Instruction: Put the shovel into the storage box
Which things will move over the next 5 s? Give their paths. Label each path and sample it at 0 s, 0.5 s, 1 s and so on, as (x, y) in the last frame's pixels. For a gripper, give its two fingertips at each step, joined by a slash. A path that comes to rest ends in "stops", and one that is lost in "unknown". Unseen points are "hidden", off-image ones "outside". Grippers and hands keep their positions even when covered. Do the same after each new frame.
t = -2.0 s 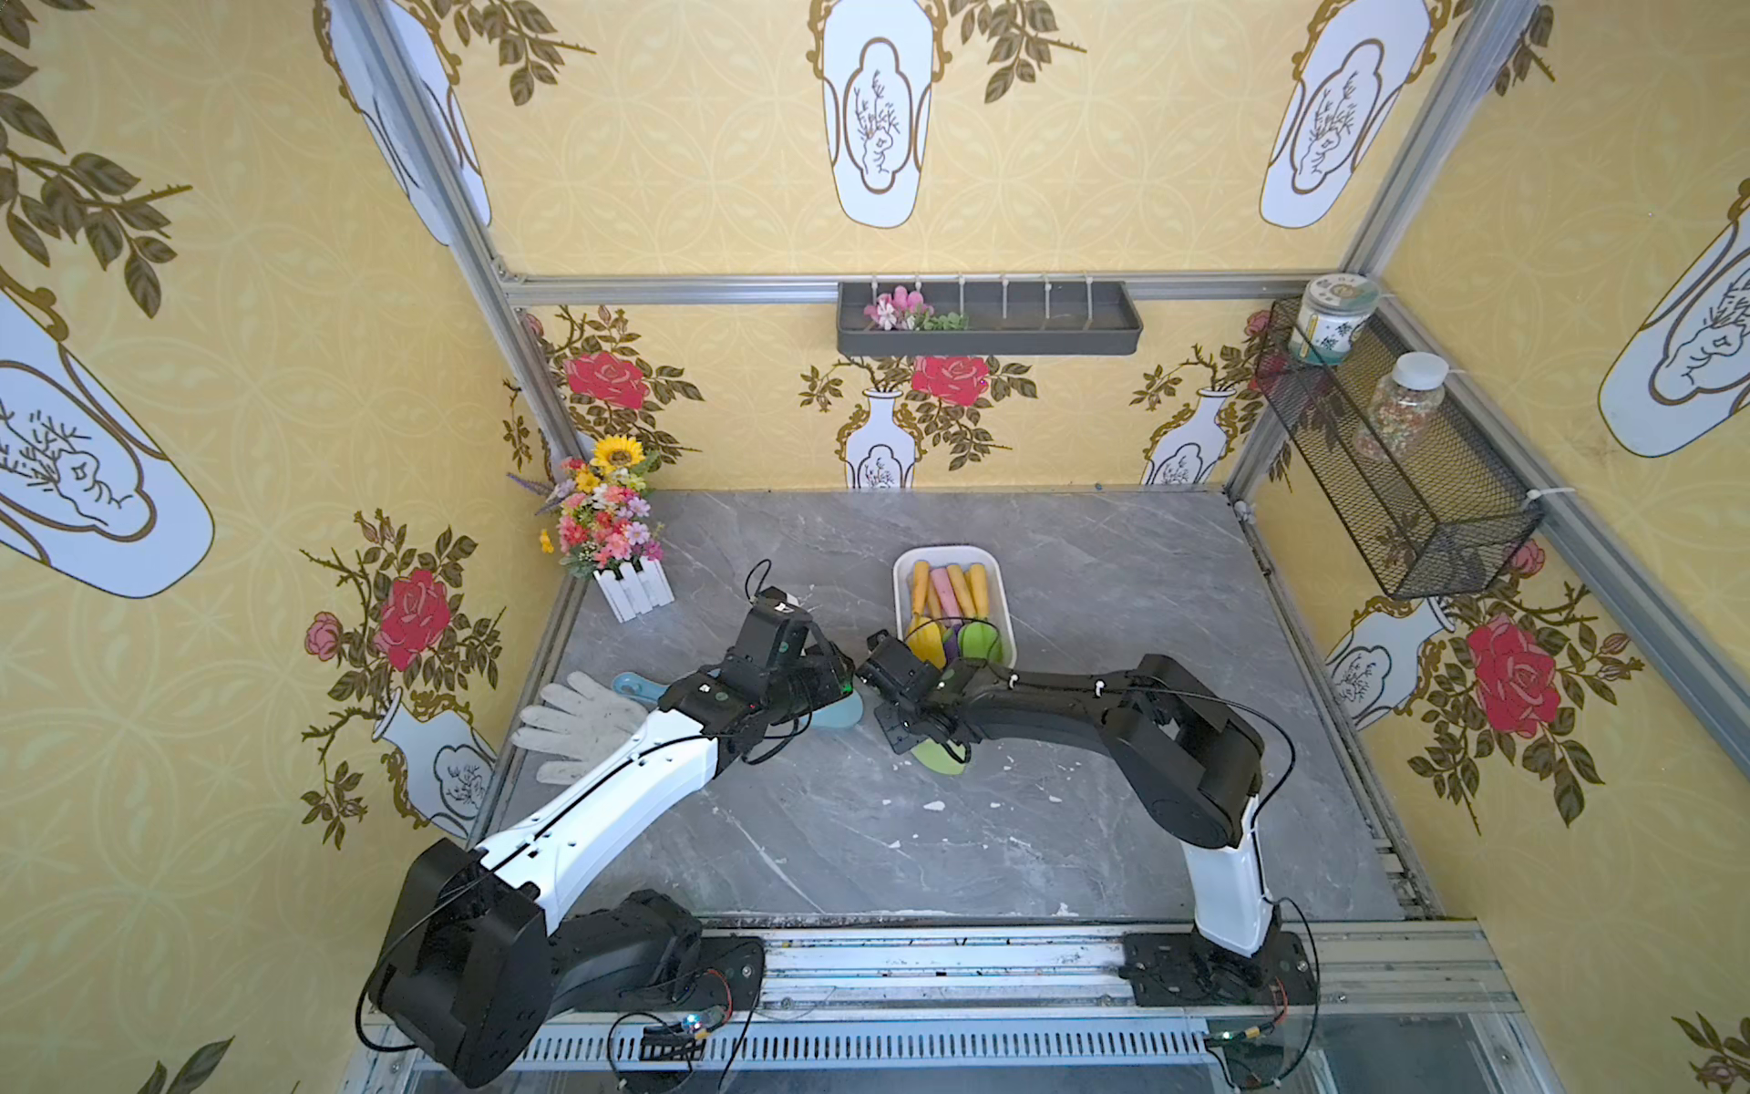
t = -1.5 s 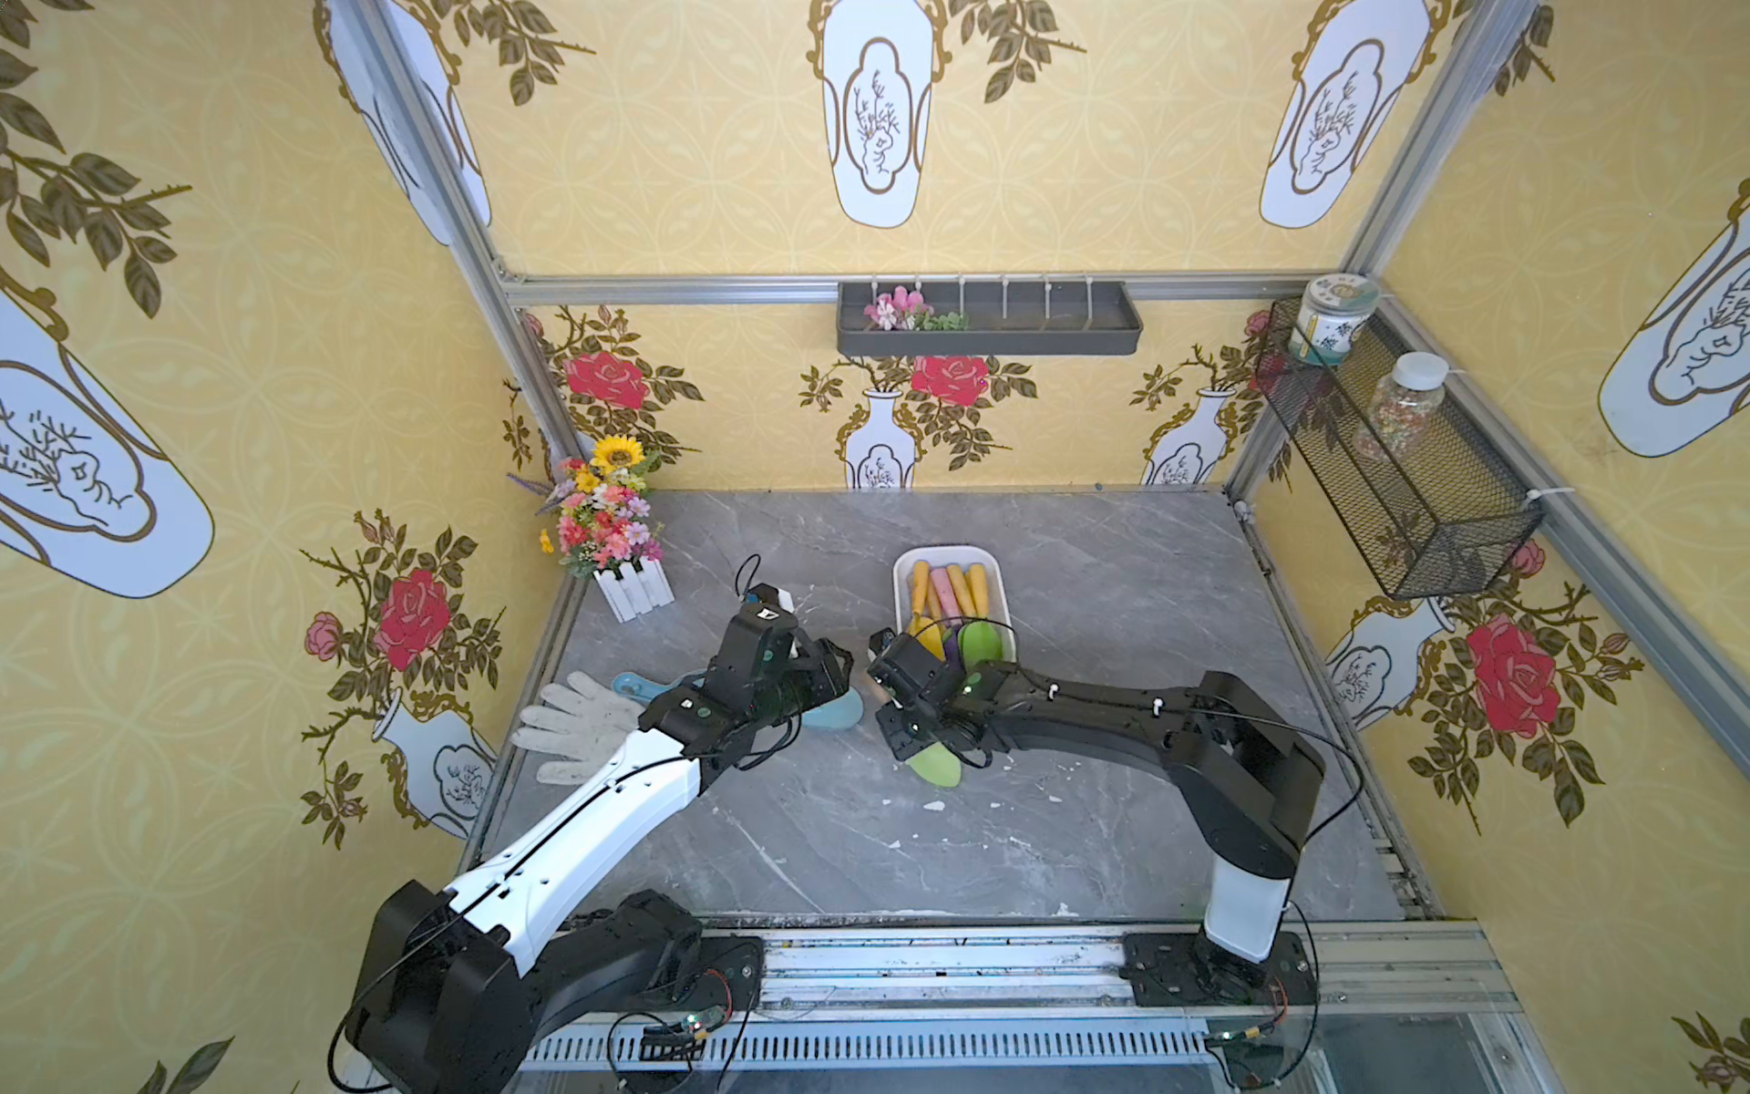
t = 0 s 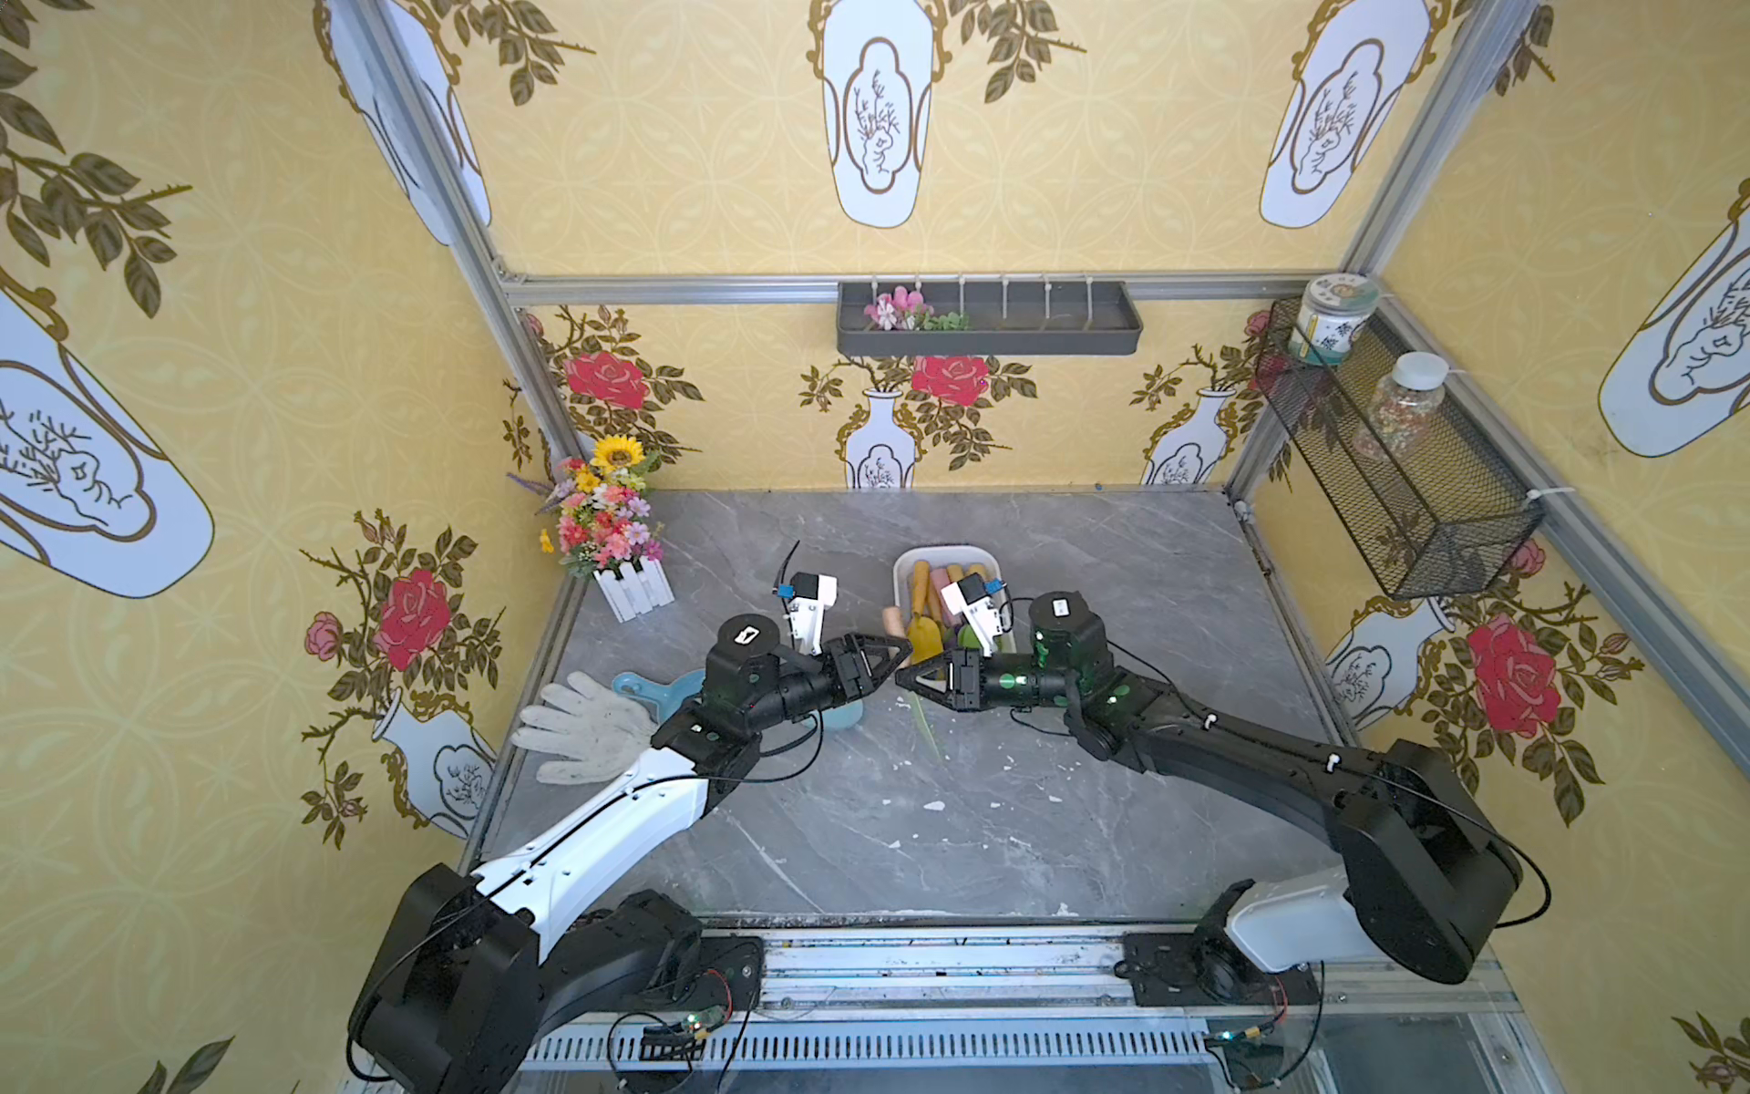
light green shovel with wooden handle: (913, 681) (913, 681) (917, 660) (919, 641) (920, 621) (924, 614) (920, 621) stops
robot's left gripper: (891, 648)/(907, 645) (894, 648)/(901, 647) (893, 622)/(903, 619) (900, 585)/(913, 582) (902, 560)/(915, 558) (911, 580)/(924, 579) (908, 586)/(925, 585) (903, 572)/(928, 571) (887, 590)/(915, 587) (864, 615)/(893, 610) (807, 658)/(840, 647)
robot's right gripper: (898, 679)/(904, 679) (897, 679)/(902, 679) (963, 653)/(977, 659) (1010, 674)/(1029, 682) (1018, 685)/(1038, 692) (1022, 690)/(1043, 697) (1022, 691)/(1043, 698) (1023, 694)/(1043, 702) (991, 691)/(1014, 696) (961, 686)/(986, 687) (908, 686)/(937, 681)

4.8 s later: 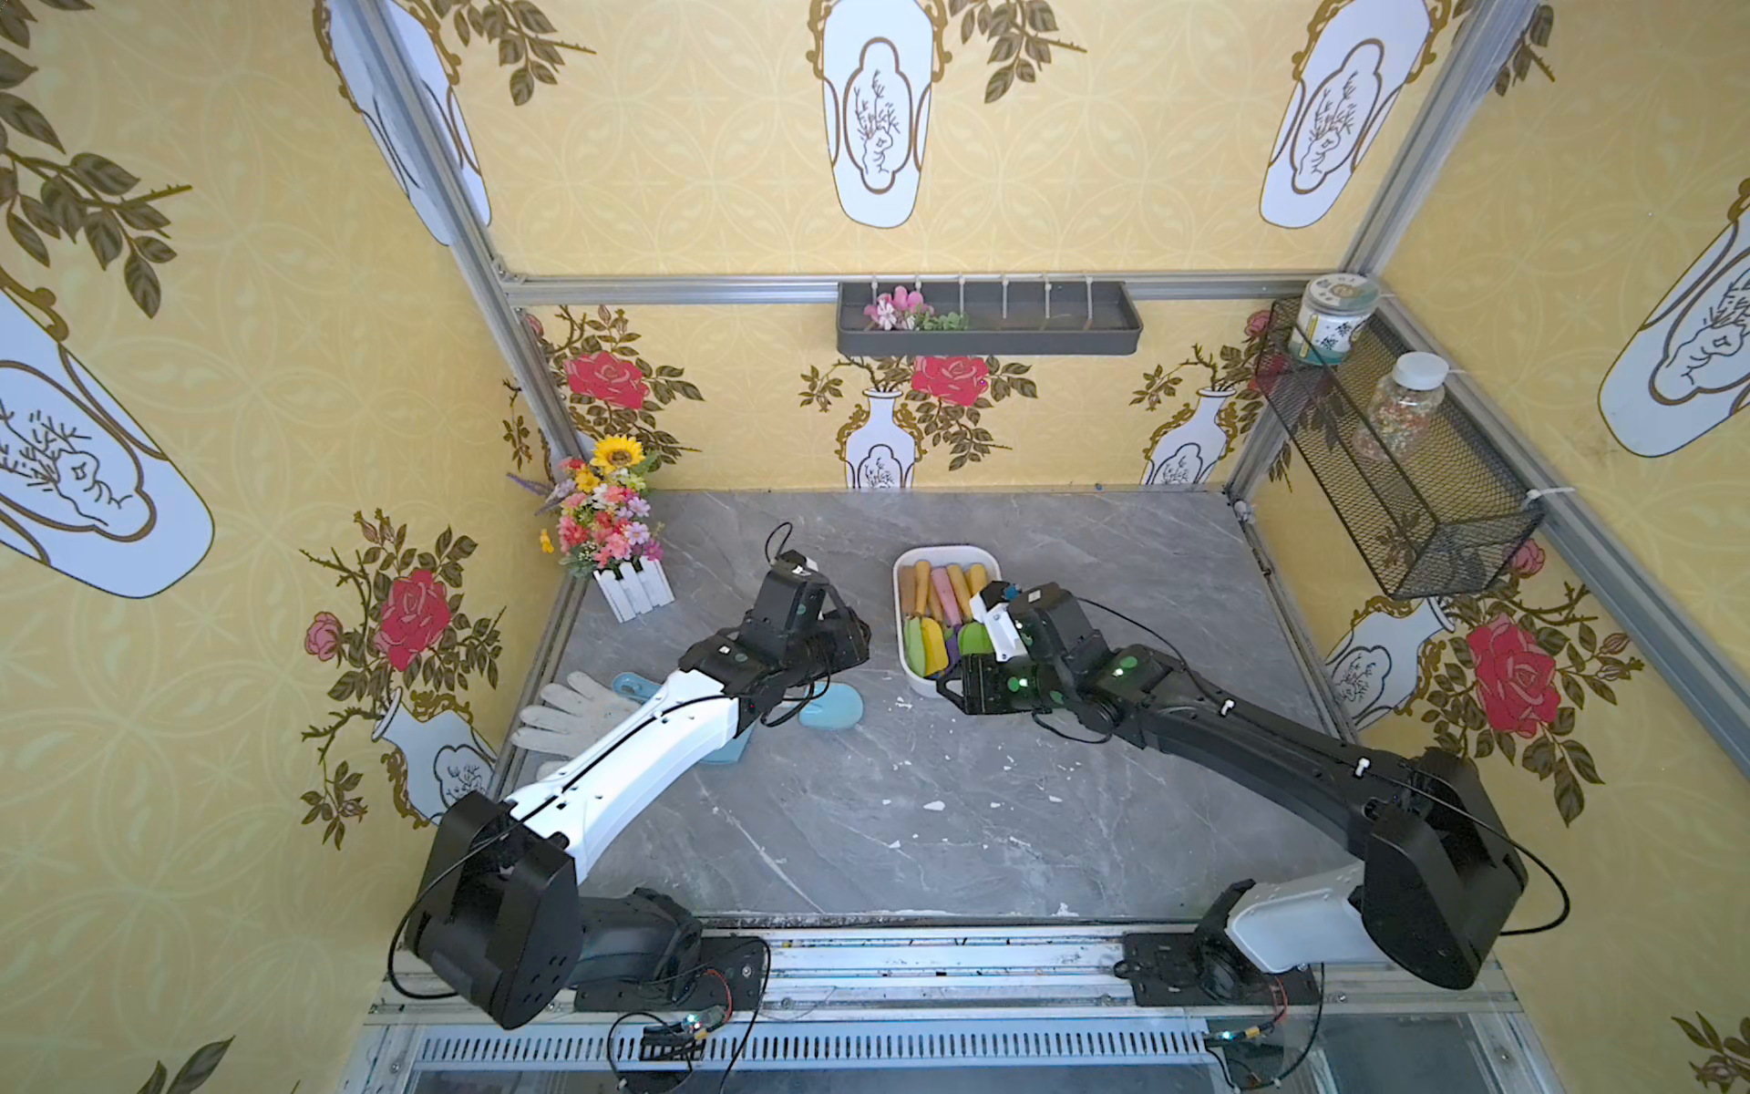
light blue shovel with white handle: (798, 703) (798, 703) (798, 703) (798, 703) (798, 703) (798, 703) (792, 711) (803, 681) (855, 638) (905, 643) (924, 654)
robot's left gripper: (833, 639)/(865, 631) (773, 679)/(806, 663) (742, 699)/(773, 676) (749, 707)/(776, 683) (751, 701)/(775, 676) (750, 709)/(772, 687) (761, 700)/(770, 691) (768, 661)/(778, 651) (829, 599)/(838, 591) (899, 597)/(904, 595) (928, 606)/(930, 606)
robot's right gripper: (938, 687)/(966, 685) (865, 686)/(893, 678) (820, 690)/(847, 680) (839, 704)/(867, 693) (893, 714)/(921, 707) (911, 713)/(939, 709) (922, 711)/(950, 709) (929, 694)/(956, 692) (964, 655)/(989, 657) (960, 635)/(975, 640) (924, 639)/(924, 641)

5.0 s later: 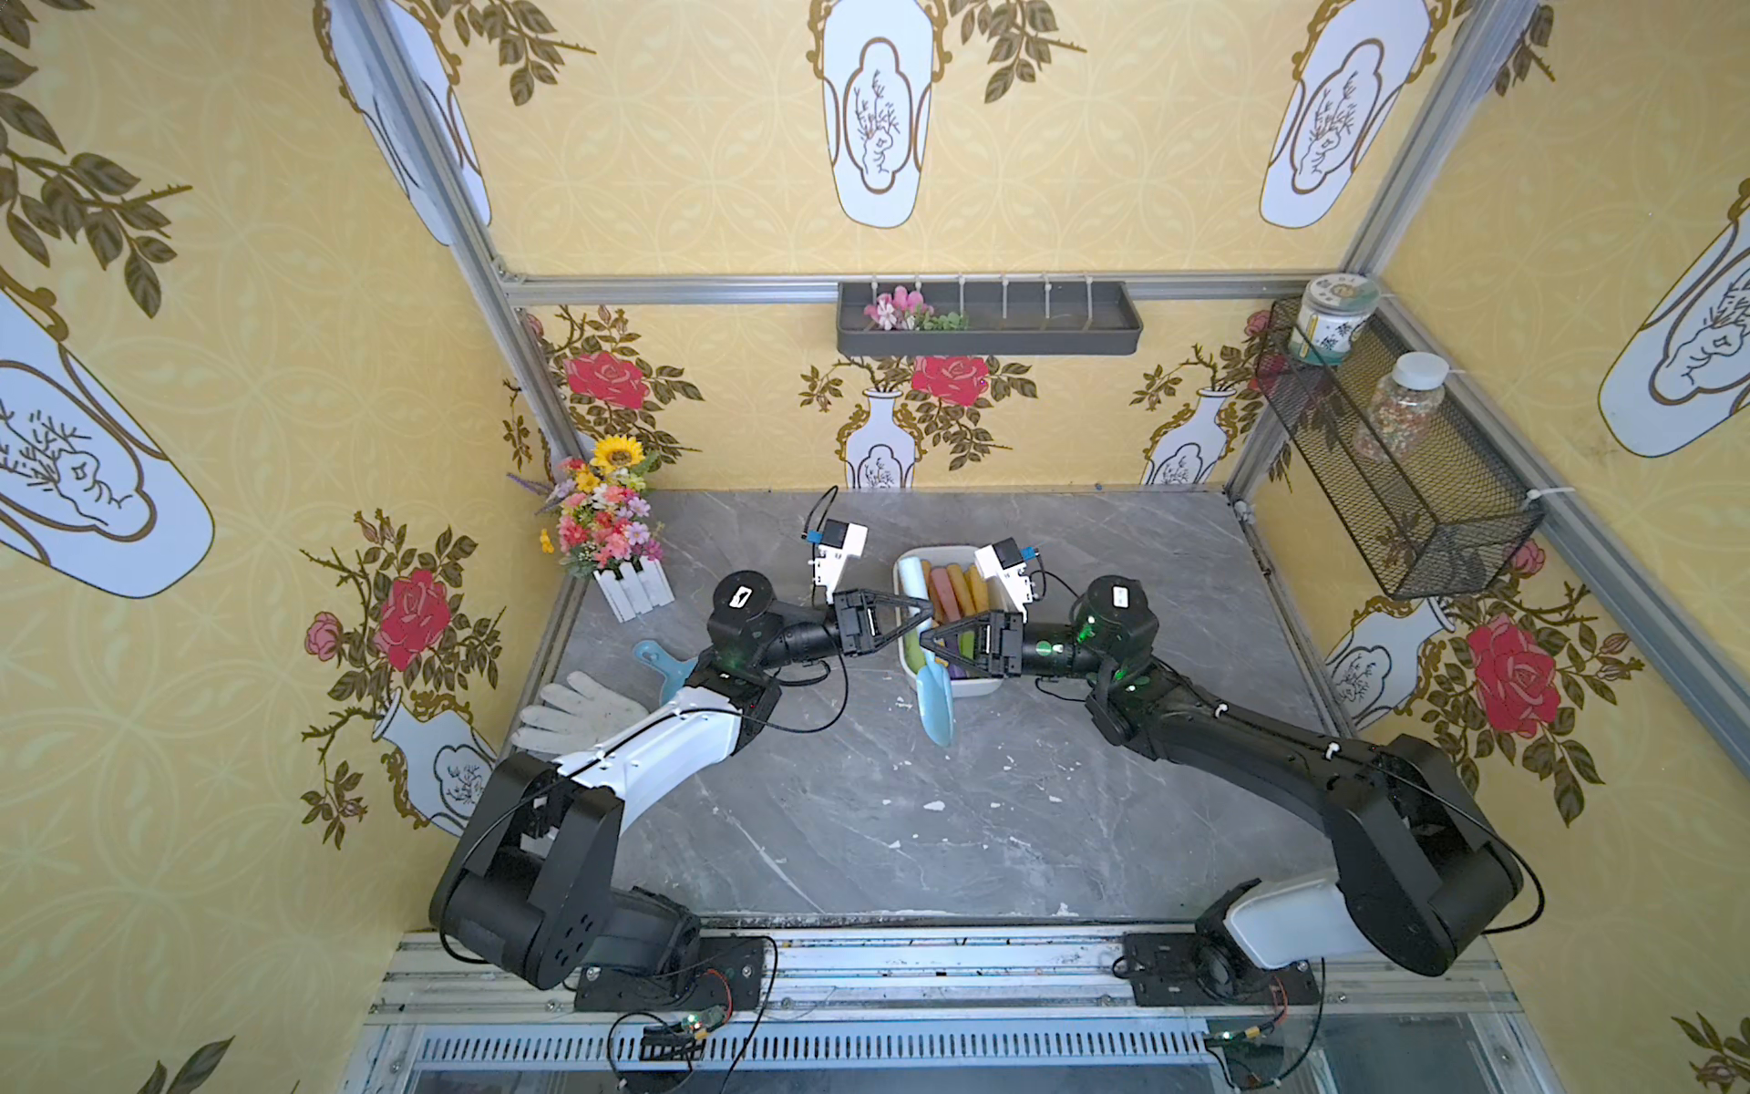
light blue shovel with white handle: (924, 654) (927, 654) (951, 637) (967, 626) stops
robot's left gripper: (928, 606)/(930, 606) (929, 605)/(931, 605) (906, 595)/(912, 595) (859, 617)/(878, 612) (835, 651)/(857, 643) (832, 658)/(854, 648) (831, 662)/(853, 651) (829, 662)/(853, 649) (797, 637)/(850, 612) (724, 617)/(790, 602) (627, 634)/(695, 611)
robot's right gripper: (924, 639)/(924, 641) (919, 641)/(918, 641) (936, 634)/(938, 635) (957, 614)/(964, 616) (967, 613)/(977, 614) (962, 597)/(973, 597) (960, 607)/(978, 605) (956, 610)/(986, 604) (974, 615)/(1034, 612) (1097, 613)/(1164, 624) (1152, 638)/(1221, 655)

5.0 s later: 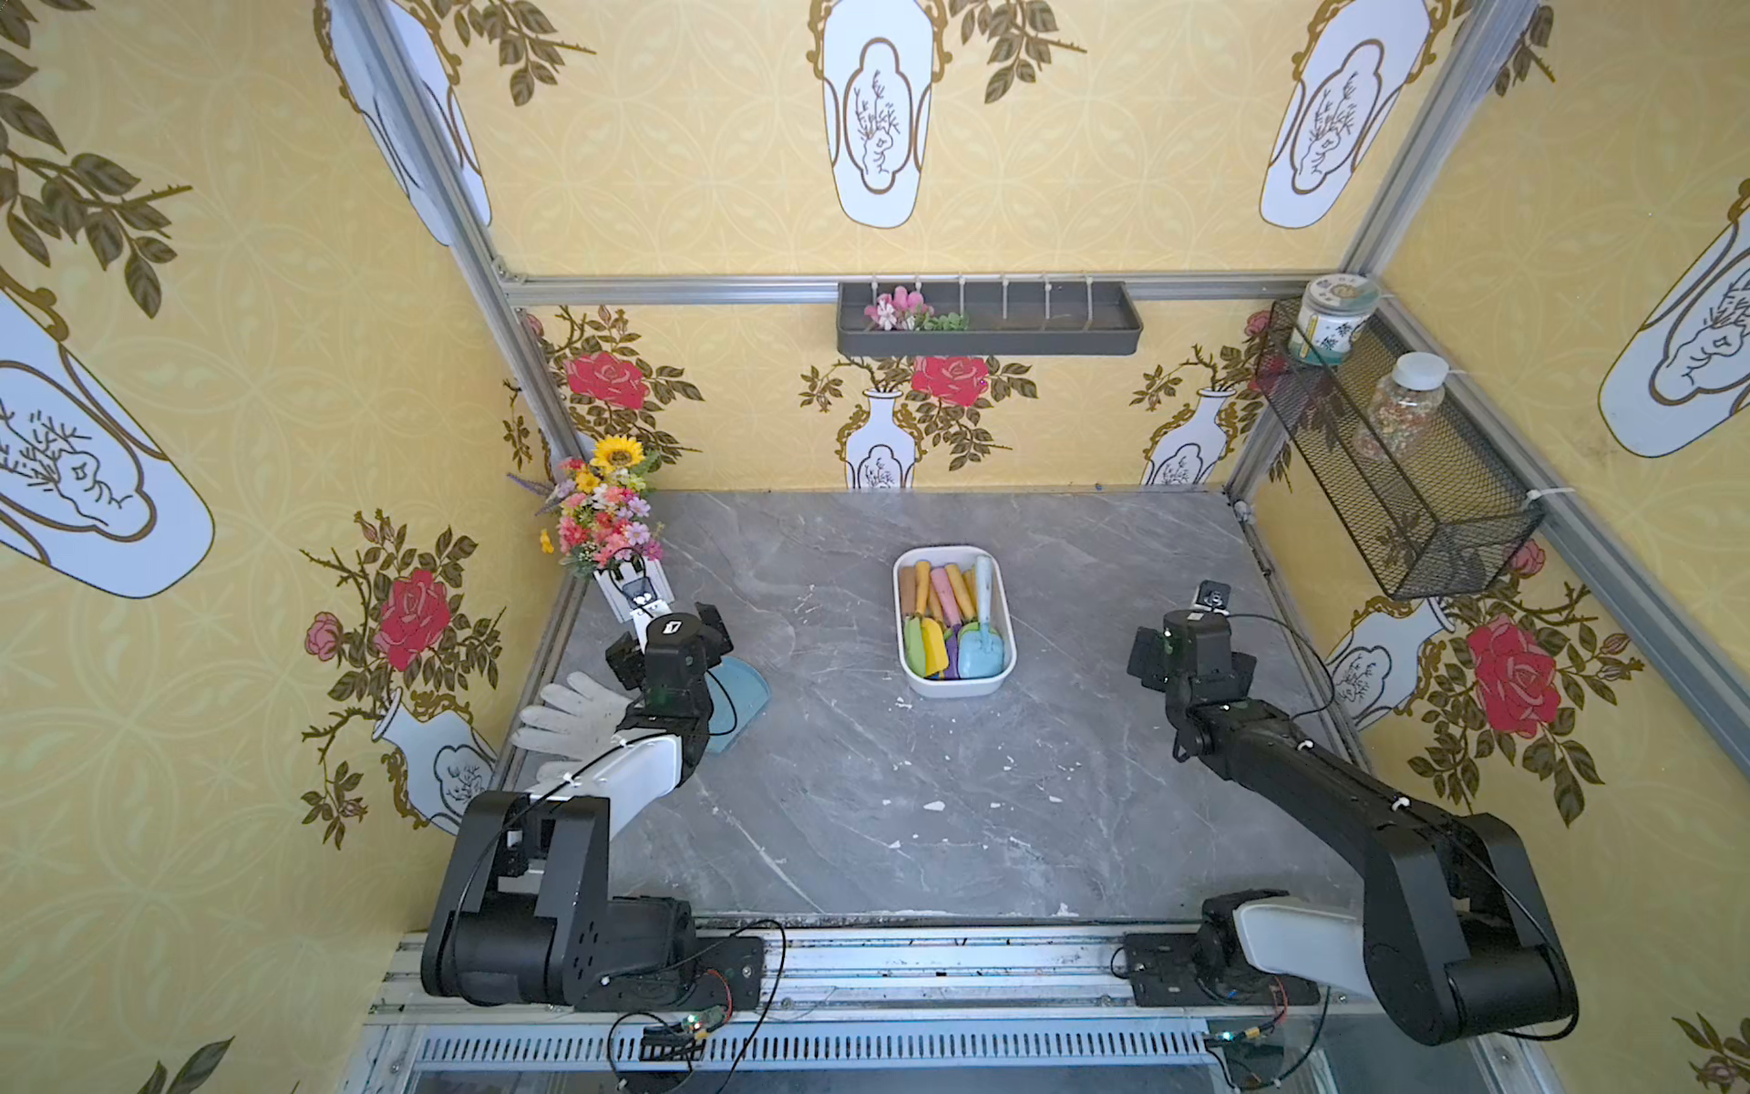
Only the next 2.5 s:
robot's left gripper: (627, 634)/(695, 611) (629, 670)/(697, 649) stops

